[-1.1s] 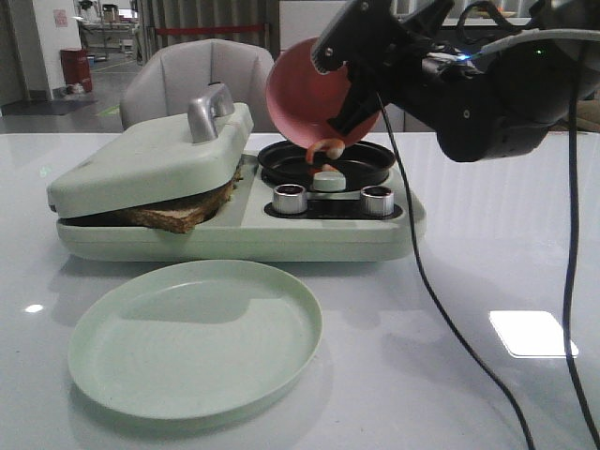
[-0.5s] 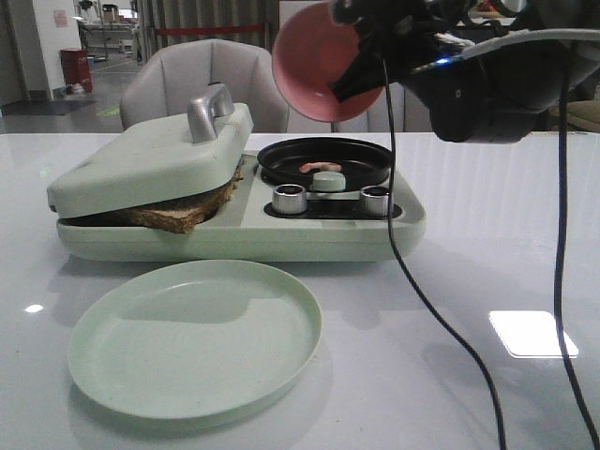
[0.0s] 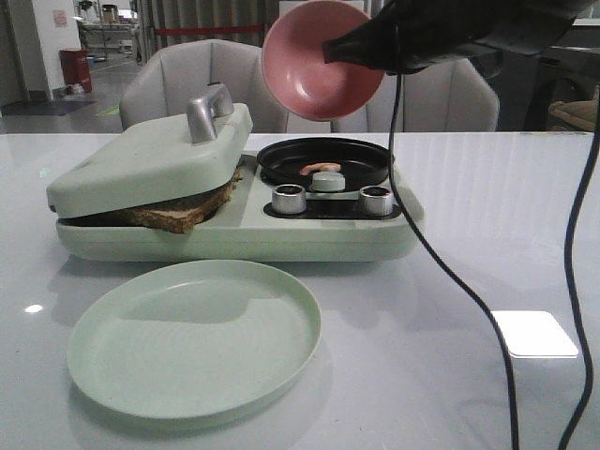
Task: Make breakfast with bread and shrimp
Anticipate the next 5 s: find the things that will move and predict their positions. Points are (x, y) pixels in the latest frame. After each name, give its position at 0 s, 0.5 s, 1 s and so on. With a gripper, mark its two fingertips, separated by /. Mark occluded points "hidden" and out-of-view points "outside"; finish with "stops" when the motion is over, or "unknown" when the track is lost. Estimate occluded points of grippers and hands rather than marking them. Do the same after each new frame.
pink bowl: (322, 61) (433, 47) (543, 80) (556, 158) (547, 228) (543, 248) stops
robot's right gripper: (363, 55)/(379, 53) (455, 35)/(474, 37) outside outside (595, 226)/outside (587, 136)/outside outside outside outside stops

